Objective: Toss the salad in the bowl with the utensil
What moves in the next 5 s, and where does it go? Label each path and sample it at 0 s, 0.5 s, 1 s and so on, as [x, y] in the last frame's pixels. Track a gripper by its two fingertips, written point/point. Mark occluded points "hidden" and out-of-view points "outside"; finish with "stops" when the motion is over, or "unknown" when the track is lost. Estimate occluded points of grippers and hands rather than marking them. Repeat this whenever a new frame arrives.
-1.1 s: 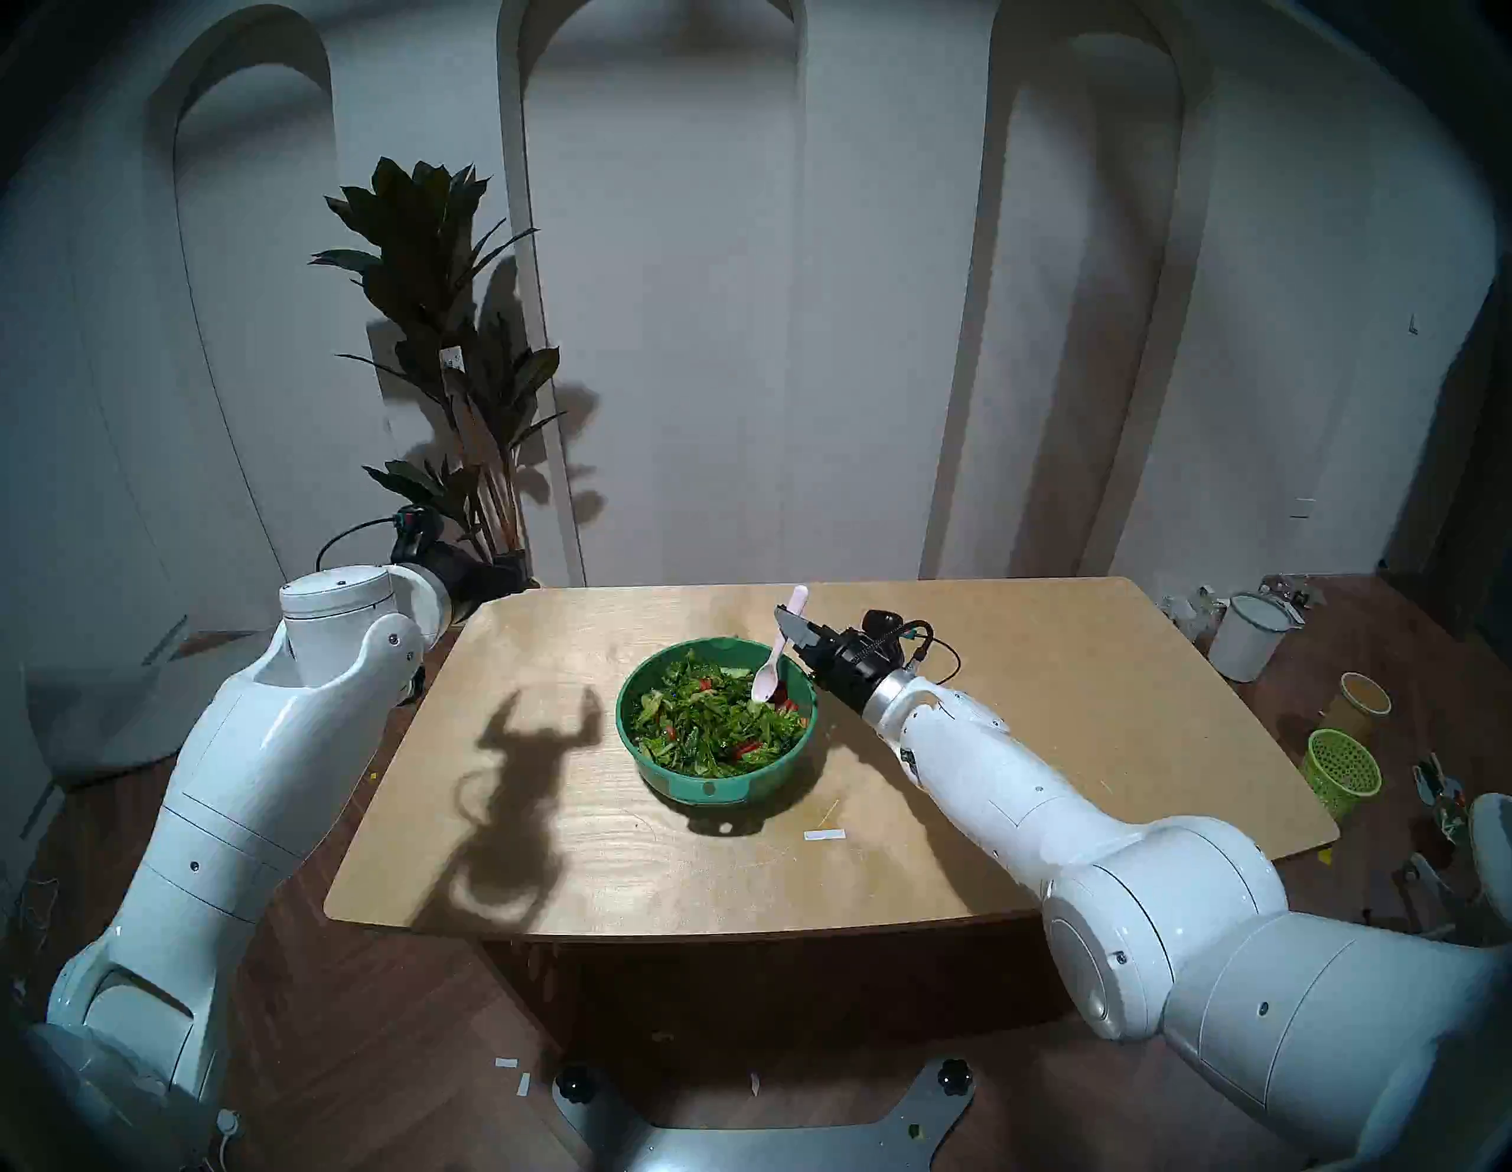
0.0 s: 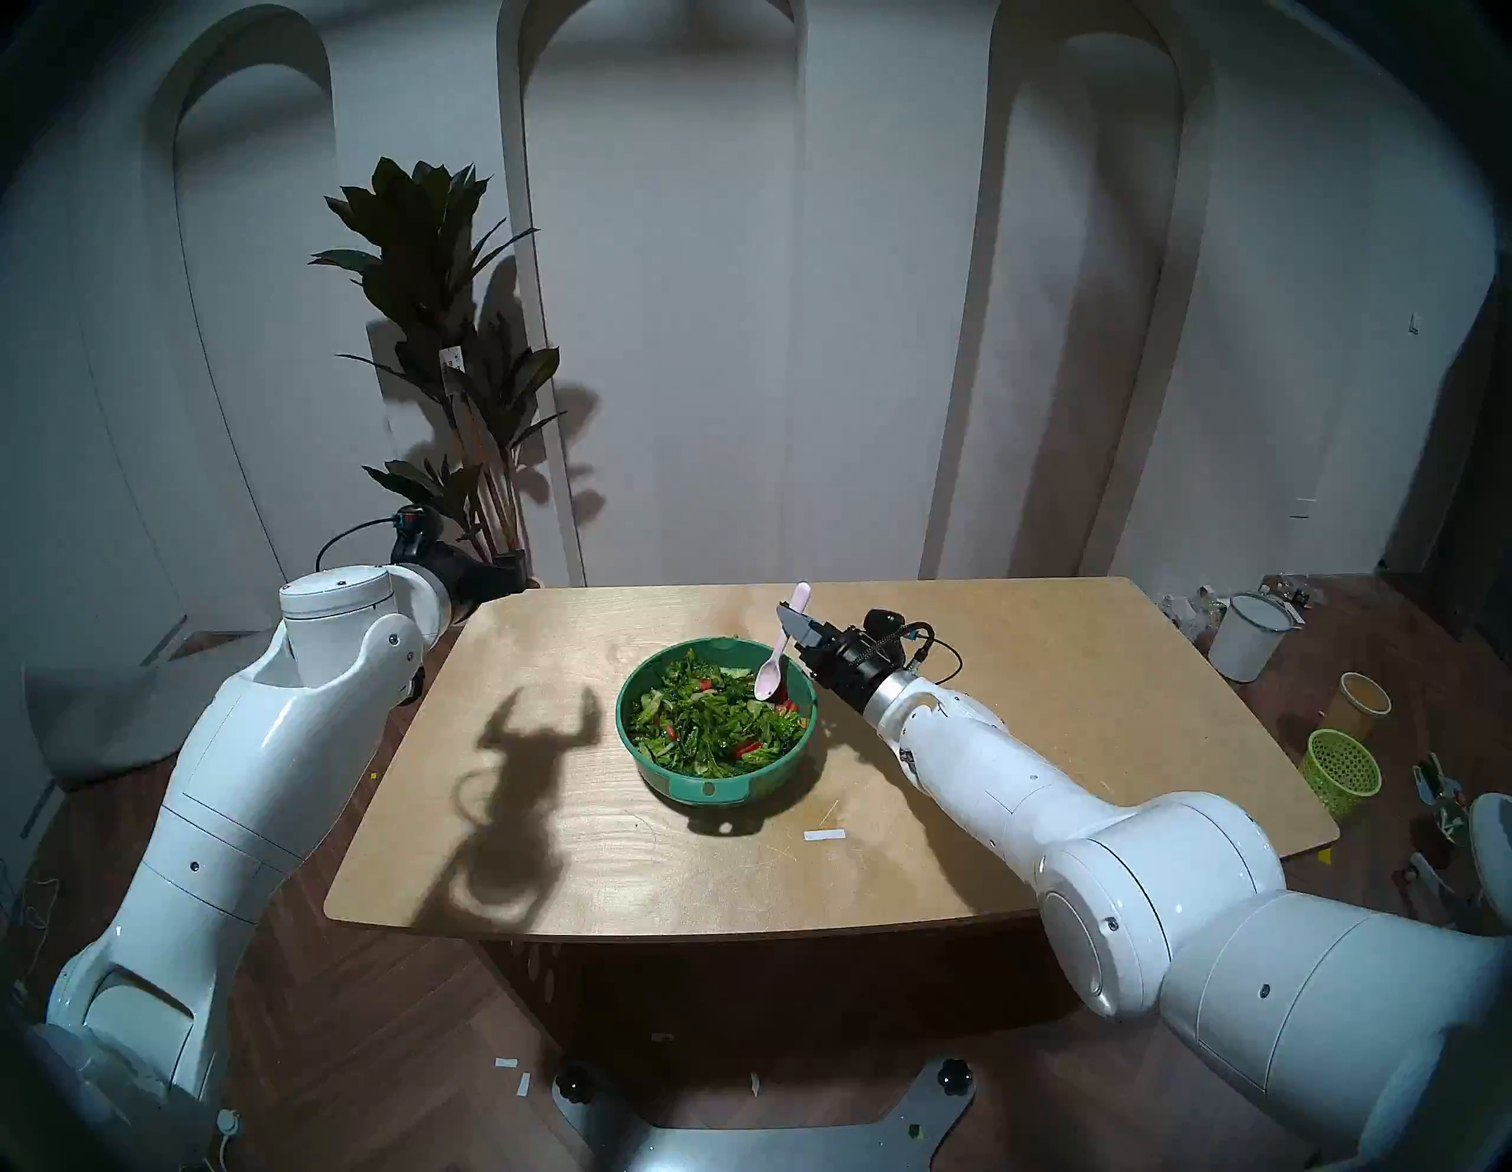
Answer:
robot's right gripper: [775, 612]/[774, 612] [772, 617]/[771, 617] [783, 619]/[763, 618] [786, 616]/[772, 615] [801, 609]/[780, 607] [825, 588]/[794, 582] [868, 501]/[833, 499] [834, 441]/[791, 443] [874, 412]/[826, 407] [916, 424]/[867, 413] [919, 458]/[870, 441]

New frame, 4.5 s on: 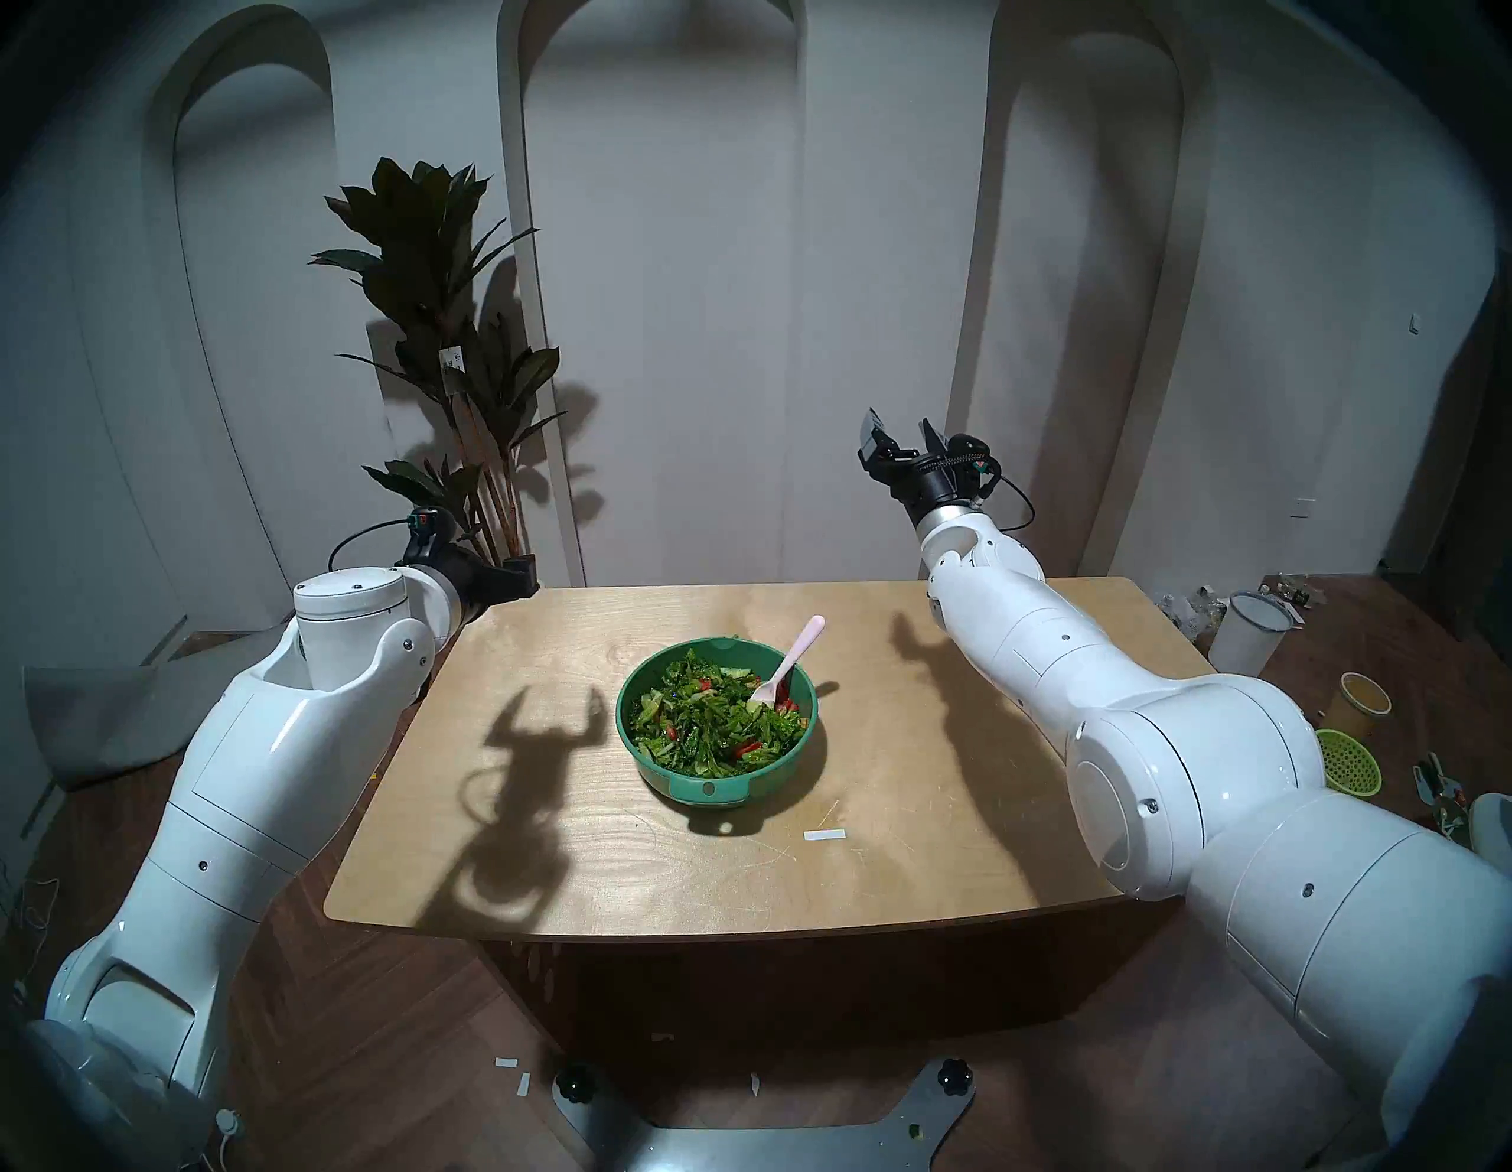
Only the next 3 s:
robot's left gripper: [462, 557]/[528, 557] [461, 558]/[527, 560] [456, 558]/[523, 560] [433, 554]/[500, 555] stops
robot's right gripper: [916, 424]/[867, 413] [919, 458]/[870, 441] [891, 484]/[842, 468] [887, 496]/[837, 481] [902, 498]/[851, 483] [941, 502]/[889, 486] [963, 501]/[910, 484]

